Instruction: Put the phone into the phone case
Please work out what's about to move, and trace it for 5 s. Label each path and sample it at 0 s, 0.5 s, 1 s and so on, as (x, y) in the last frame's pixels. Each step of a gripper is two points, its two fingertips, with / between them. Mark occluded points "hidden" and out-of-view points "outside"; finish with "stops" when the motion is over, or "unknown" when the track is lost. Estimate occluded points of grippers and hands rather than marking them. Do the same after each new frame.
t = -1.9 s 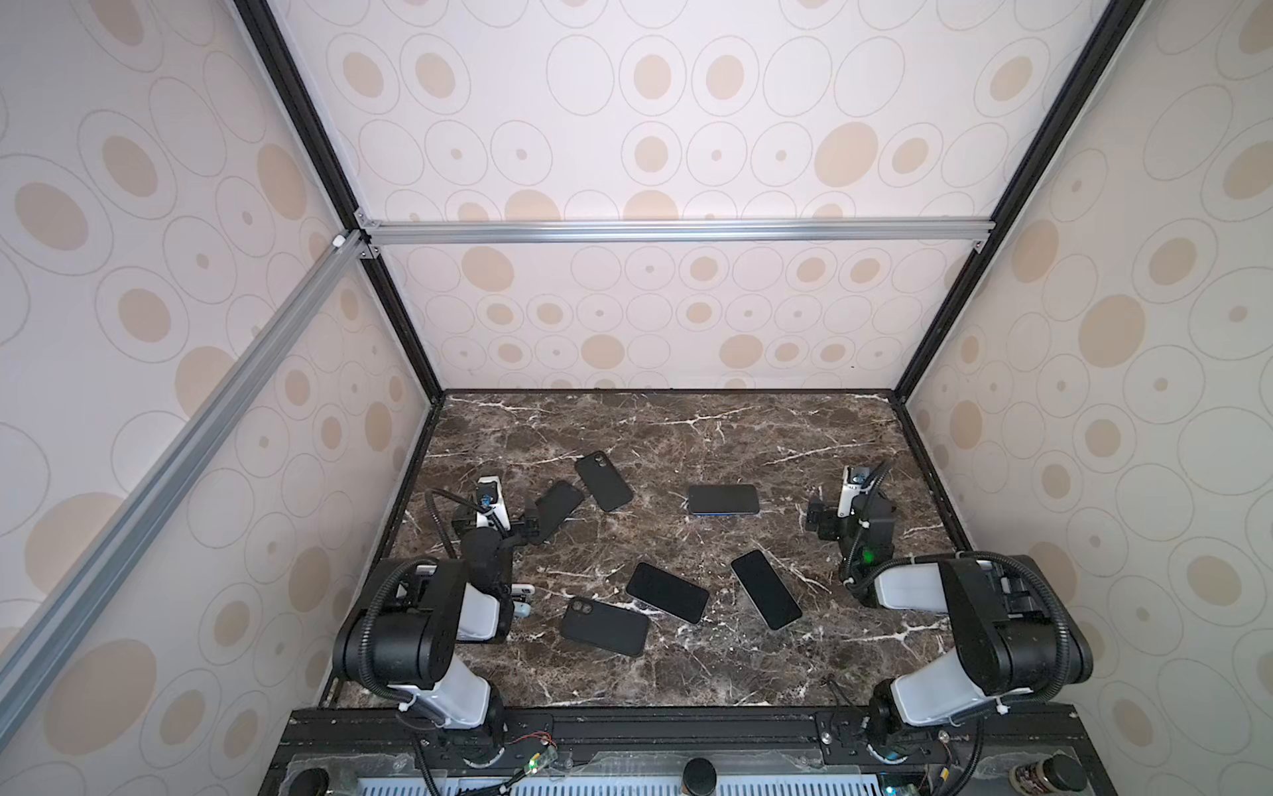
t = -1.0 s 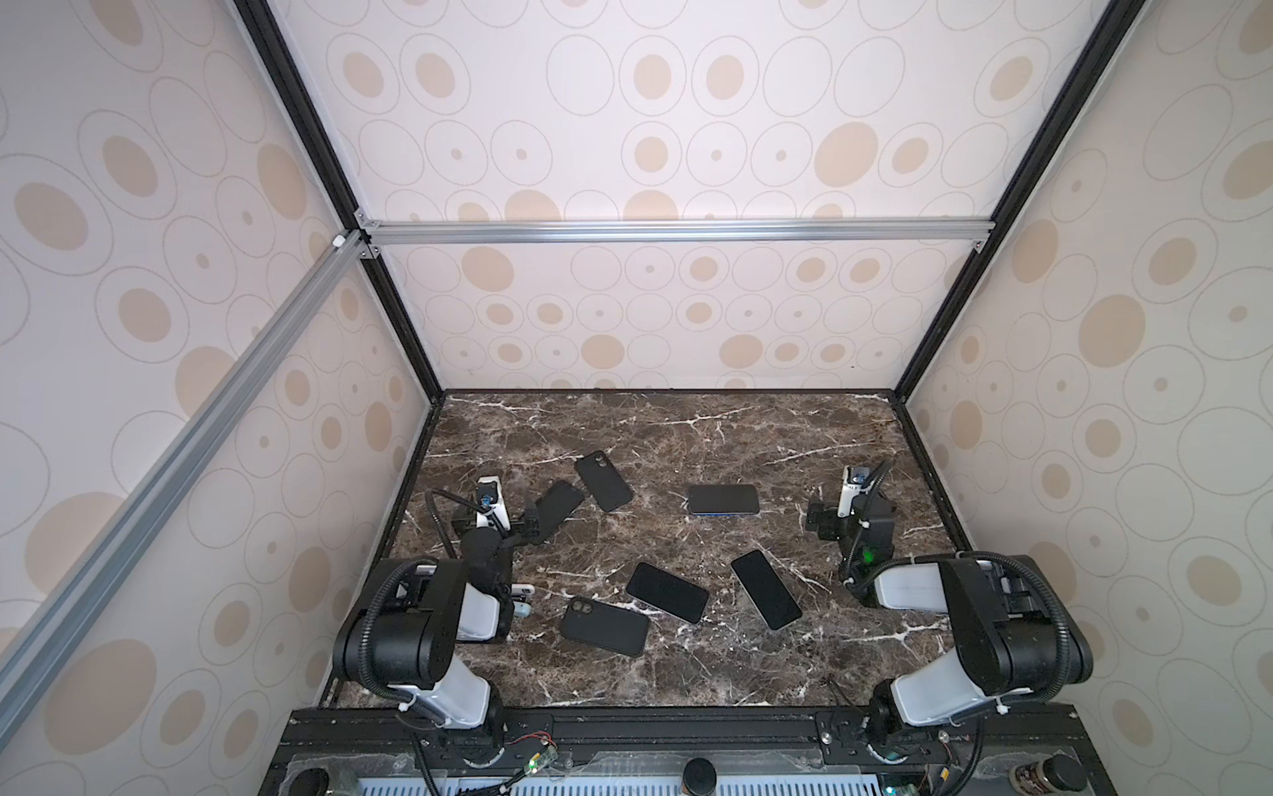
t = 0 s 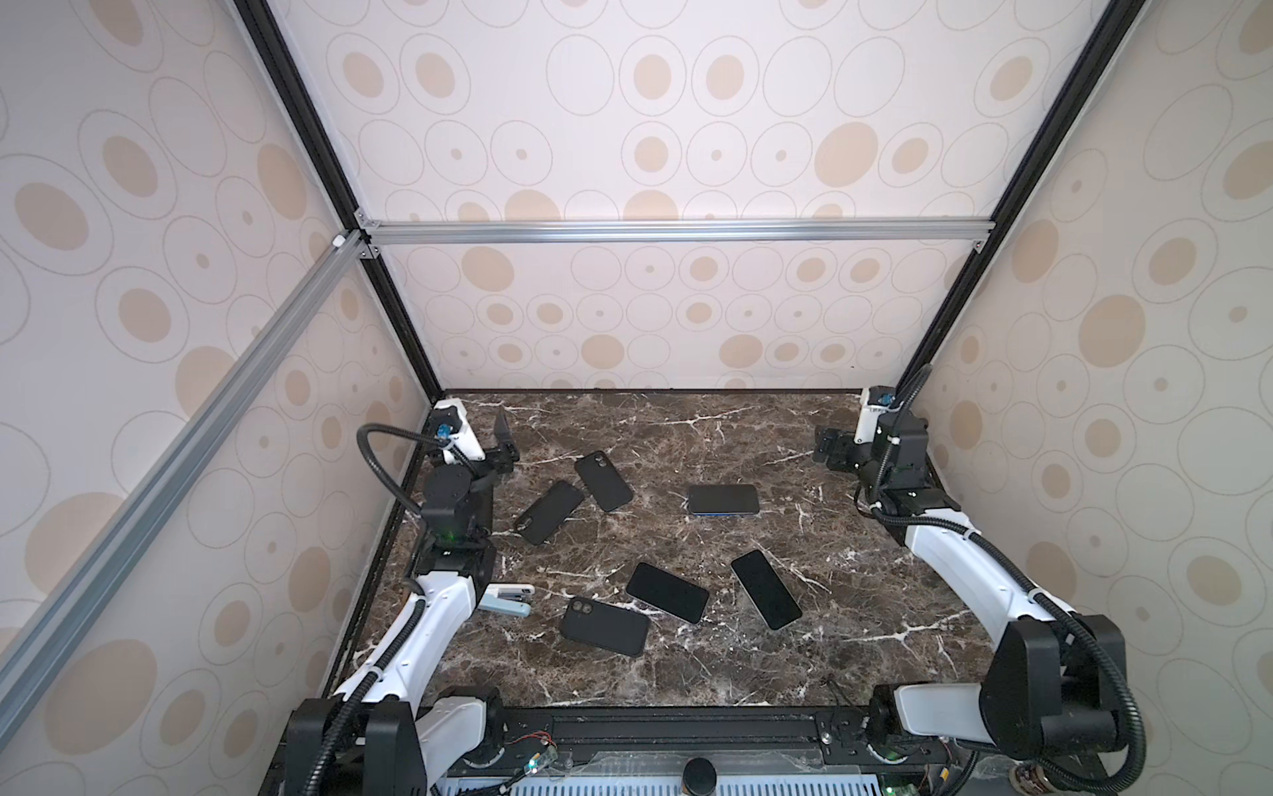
black phone with silver edge: (766, 589) (766, 589) (766, 589) (766, 589) (766, 589) (766, 589) (766, 589) (766, 588) (766, 586) (764, 577) (760, 556)
left gripper: (501, 412)/(509, 458) (621, 459)/(606, 496) (654, 504)/(627, 538) (667, 528)/(635, 566) (668, 529)/(636, 567) (664, 527)/(634, 565) (659, 525)/(631, 561) (652, 516)/(627, 553) (648, 509)/(625, 547) (655, 499)/(631, 536) (671, 475)/(648, 507)
right gripper: (818, 434)/(818, 456) (754, 472)/(765, 494) (749, 519)/(765, 546) (745, 565)/(764, 596) (748, 578)/(768, 607) (748, 587)/(778, 611) (748, 592)/(787, 606) (749, 597)/(791, 599) (751, 599)/(789, 594) (751, 593)/(786, 587) (749, 578)/(782, 571)

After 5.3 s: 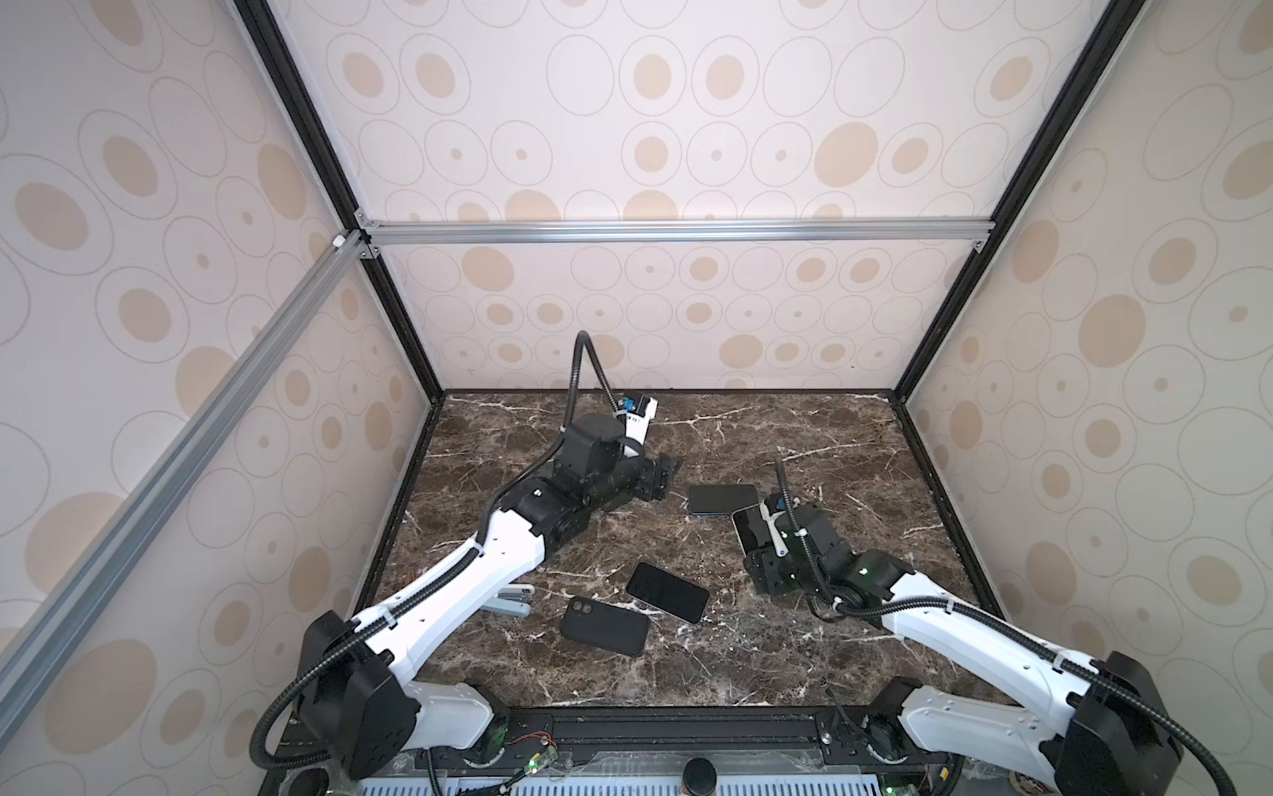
black phone with silver edge: (758, 543) (738, 520) (724, 509) (715, 467) (707, 424) (701, 390) (708, 390) (712, 388) (704, 384) (696, 374) (690, 374)
left gripper: (680, 460)/(658, 490) (717, 464)/(695, 496) (714, 480)/(702, 496) (700, 440)/(690, 455) (686, 401)/(678, 414) (676, 370)/(670, 382) (681, 368)/(675, 380) (682, 366)/(676, 378) (671, 362)/(666, 374) (656, 352)/(652, 364) (652, 352)/(648, 364)
right gripper: (748, 569)/(780, 561) (729, 548)/(762, 536) (716, 537)/(750, 525) (716, 487)/(742, 478) (716, 436)/(734, 432) (727, 393)/(738, 390) (767, 378)/(778, 371) (772, 364)/(791, 353) (770, 355)/(784, 345) (764, 348)/(768, 336) (732, 368)/(752, 350)

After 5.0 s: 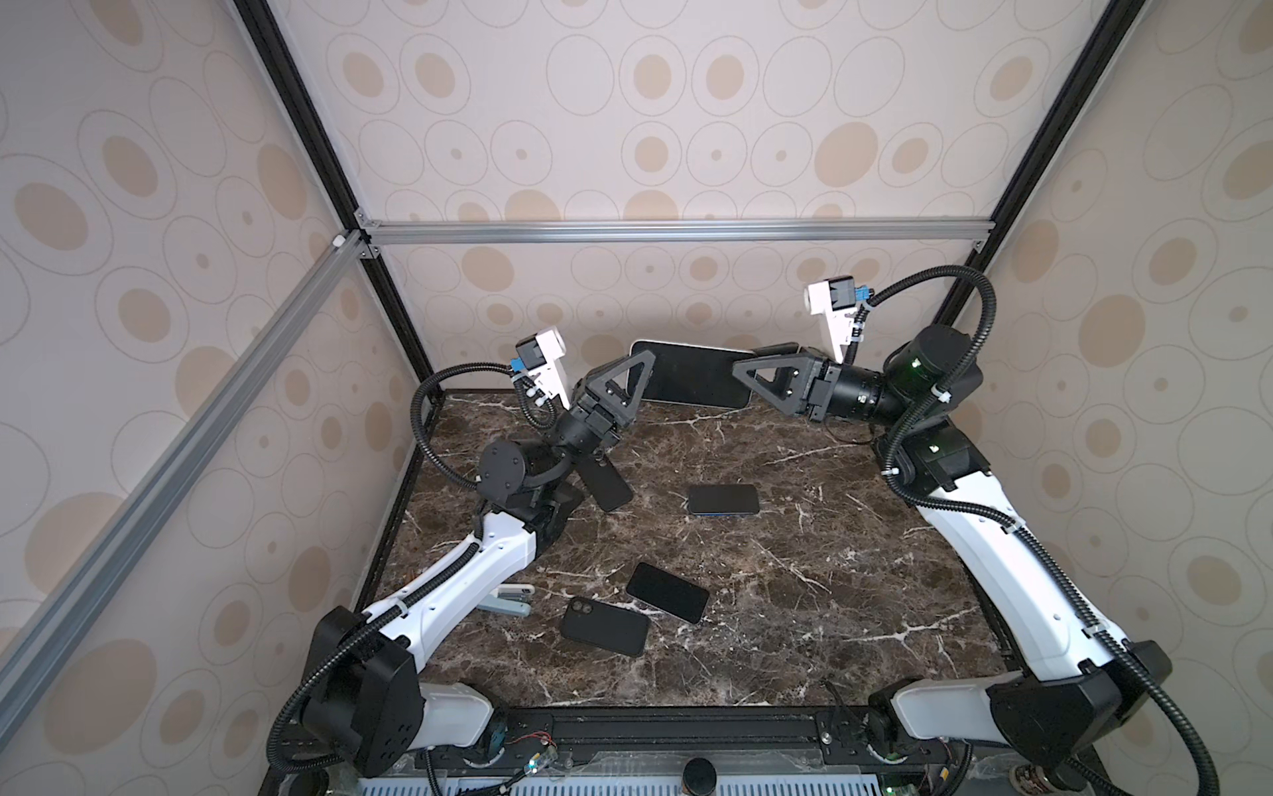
black phone with silver edge: (690, 374) (684, 376) (692, 374) (708, 397) (724, 420) (724, 434) (720, 436) (713, 444) (706, 452) stops
black phone case: (603, 480) (603, 480) (603, 480) (603, 480) (603, 480) (603, 480) (603, 490) (608, 496) (613, 501) stops
left gripper: (652, 352)/(648, 364) (646, 352)/(642, 364) (617, 346)/(593, 340) (605, 403)/(590, 403) (593, 460)/(587, 466) (601, 452)/(591, 458) (599, 458)/(589, 464) (599, 466)/(590, 472) (599, 474)/(591, 480) (597, 478)/(589, 486) (598, 482)/(590, 490)
right gripper: (732, 368)/(752, 350) (714, 374)/(732, 366) (716, 372)/(730, 370) (730, 394)/(741, 391) (744, 416)/(752, 412) (742, 430)/(750, 426) (738, 432)/(746, 428) (732, 439)/(739, 439) (726, 446)/(732, 450) stops

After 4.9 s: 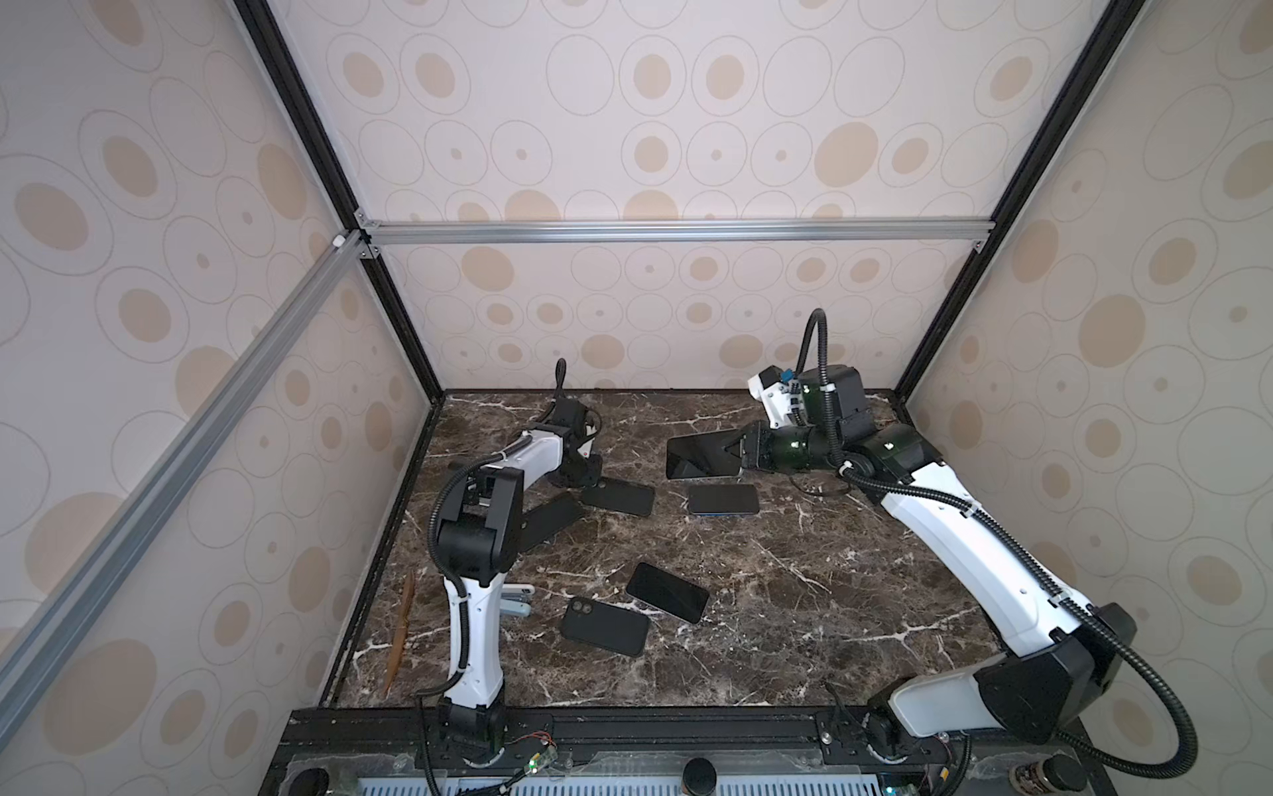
black phone with silver edge: (706, 456) (698, 459) (679, 460) (654, 481) (634, 505) stops
black phone case: (619, 496) (629, 510) stops
left gripper: (597, 480)/(589, 488) (602, 493)/(594, 501) (606, 488)/(600, 496) (607, 492)/(601, 499) (606, 501)/(601, 509) stops
right gripper: (724, 450)/(730, 454) (711, 451)/(717, 457) (691, 450)/(697, 458) (668, 469)/(674, 478) (653, 491)/(659, 500) (655, 496)/(661, 504) stops

